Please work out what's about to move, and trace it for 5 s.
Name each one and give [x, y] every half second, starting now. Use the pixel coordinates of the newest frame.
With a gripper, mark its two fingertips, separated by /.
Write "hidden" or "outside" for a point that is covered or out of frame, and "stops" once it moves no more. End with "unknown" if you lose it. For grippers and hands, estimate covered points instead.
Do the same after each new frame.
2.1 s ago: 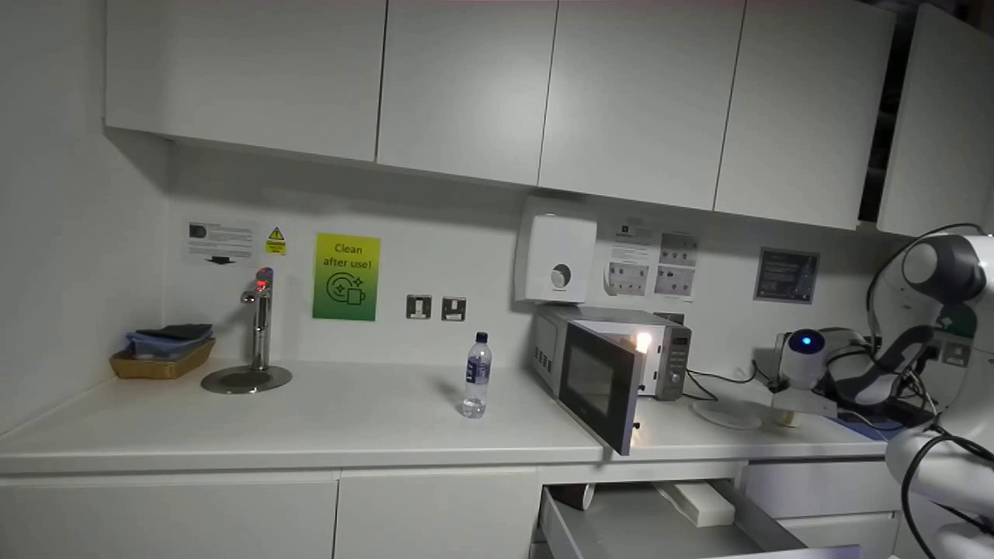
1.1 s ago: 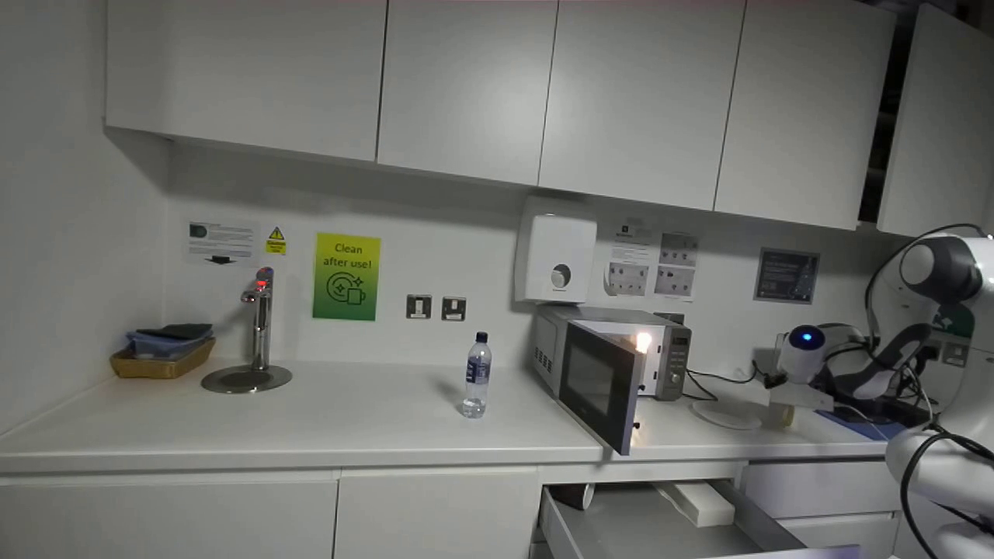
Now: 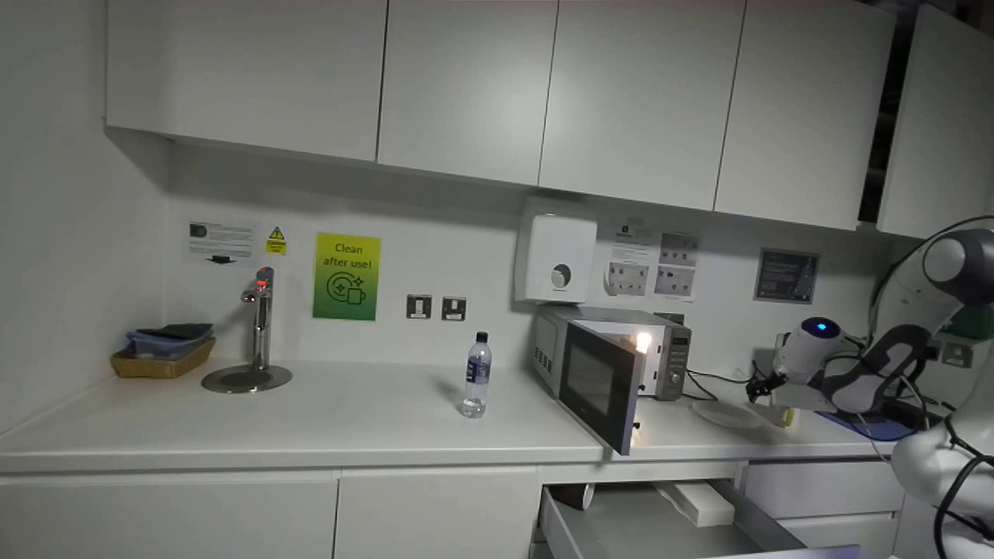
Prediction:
gripper: [784, 404]/[751, 400] [769, 397]/[739, 402] [760, 375]/[737, 390] [760, 370]/[741, 389] [759, 371]/[741, 391] [752, 385]/[738, 408] [747, 389]/[738, 416] [747, 395]/[741, 423] [739, 396]/[732, 424] [733, 401]/[726, 428] [728, 400]/[722, 428]

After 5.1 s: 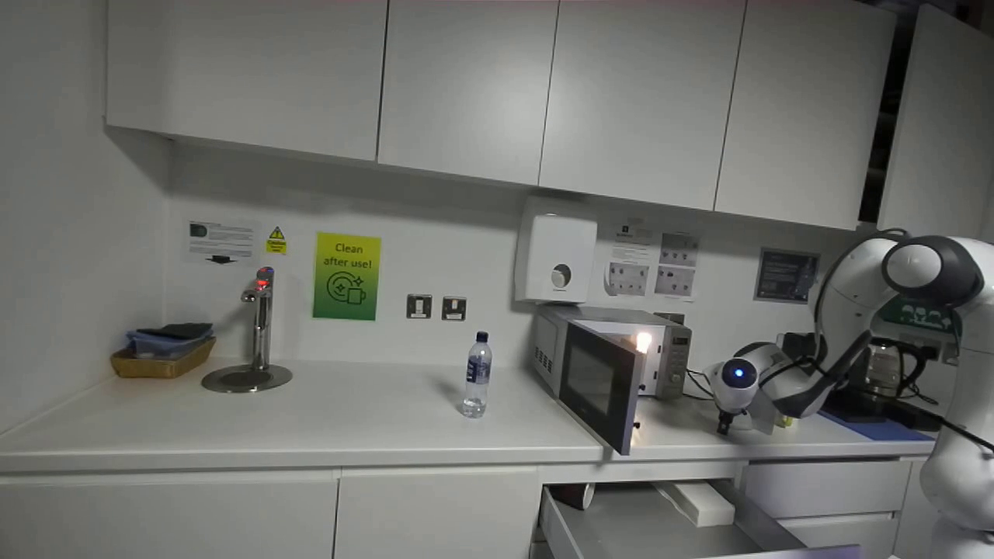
white plate: [725, 415] [725, 415] [725, 415] [725, 414] [723, 412] [710, 409] [694, 404] [679, 396] [666, 390] [655, 383] [647, 378]
gripper: [728, 400]/[722, 427] [730, 400]/[723, 427] [731, 409]/[726, 426] [730, 421]/[729, 423] [729, 421]/[729, 422] [714, 419]/[714, 420] [699, 416]/[698, 417] [688, 405]/[688, 406] [677, 397]/[677, 398] [667, 390]/[667, 391] [659, 383]/[659, 384]

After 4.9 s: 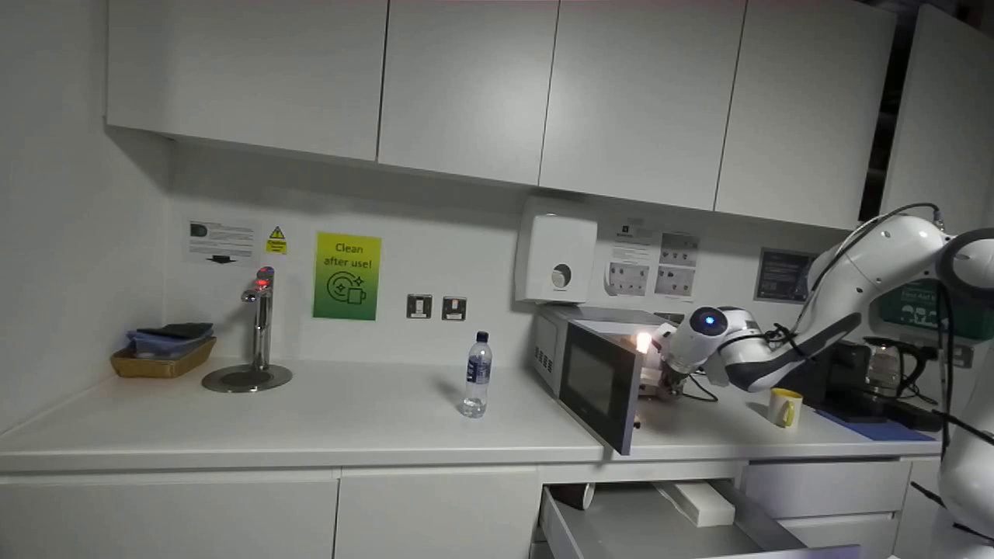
white plate: [648, 379] [640, 376] [639, 374] [639, 373] [638, 371] [638, 371] [638, 371] [636, 373] [634, 373] [630, 372] [624, 371]
gripper: [660, 383]/[660, 384] [648, 381]/[648, 382] [648, 380]/[648, 381] [648, 370]/[648, 371] [647, 370]/[647, 371] [647, 370]/[647, 371] [647, 372]/[647, 373] [646, 378]/[646, 379] [645, 375]/[645, 376] [641, 367]/[641, 368] [634, 367]/[635, 368]

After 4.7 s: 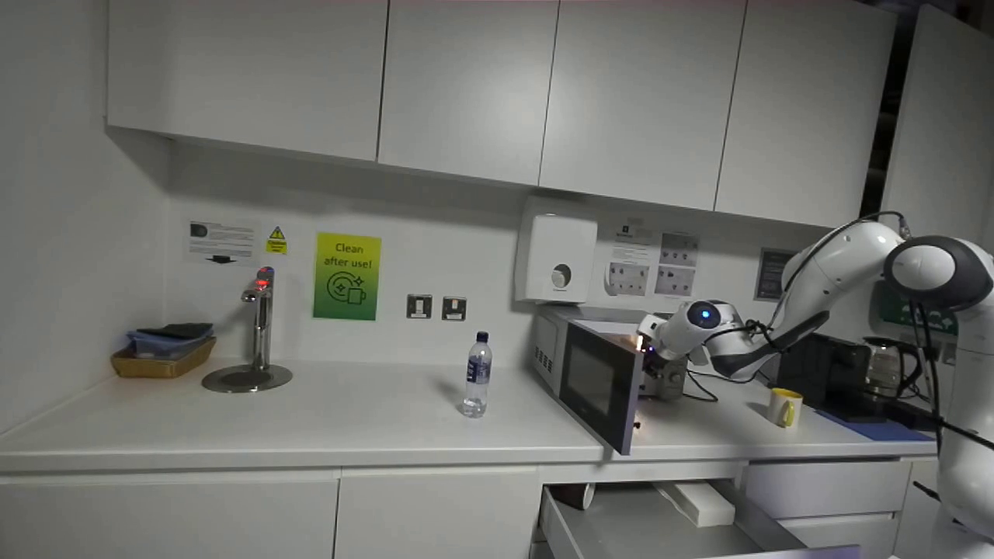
gripper: [638, 367]/[638, 368] [632, 367]/[632, 368] [629, 366]/[629, 367] [628, 368]/[628, 369] [625, 370]/[625, 371] [622, 370]/[623, 371] [620, 370]/[620, 371] [615, 371]/[615, 372] [611, 373]/[611, 374] stops

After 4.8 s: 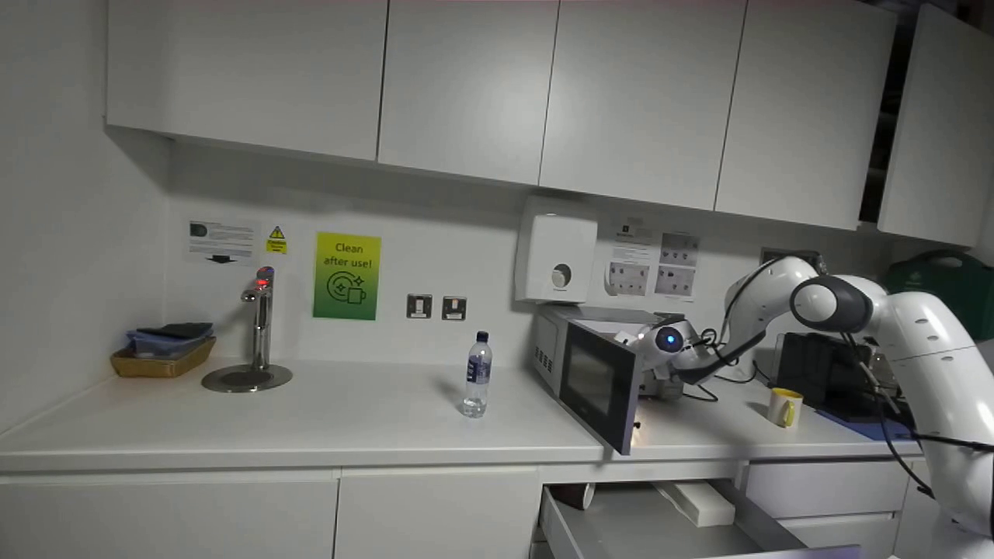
gripper: [608, 374]/[608, 375] [607, 374]/[607, 375] [605, 375]/[605, 376] [604, 376]/[604, 377] [602, 371]/[603, 377] [598, 369]/[600, 377] [592, 371]/[593, 377] [585, 370]/[586, 377] [584, 368]/[586, 377] [590, 365]/[592, 373] [602, 359]/[603, 368]

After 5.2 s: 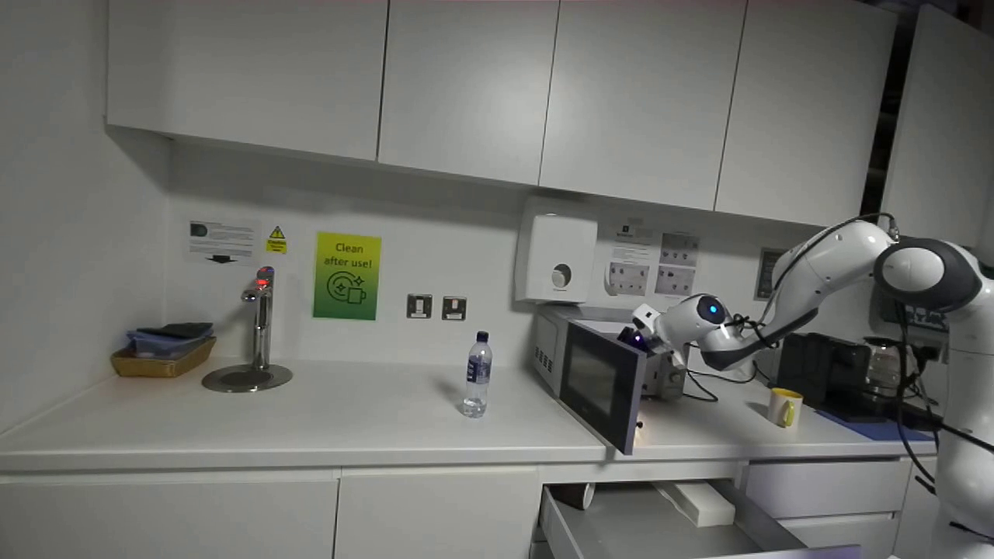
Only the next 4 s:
gripper: [608, 356]/[609, 366] [631, 346]/[632, 369] [651, 340]/[650, 369] [661, 331]/[658, 360] [661, 319]/[657, 348] [653, 308]/[648, 336] [650, 297]/[639, 322] [658, 285]/[642, 304] [683, 282]/[659, 290]

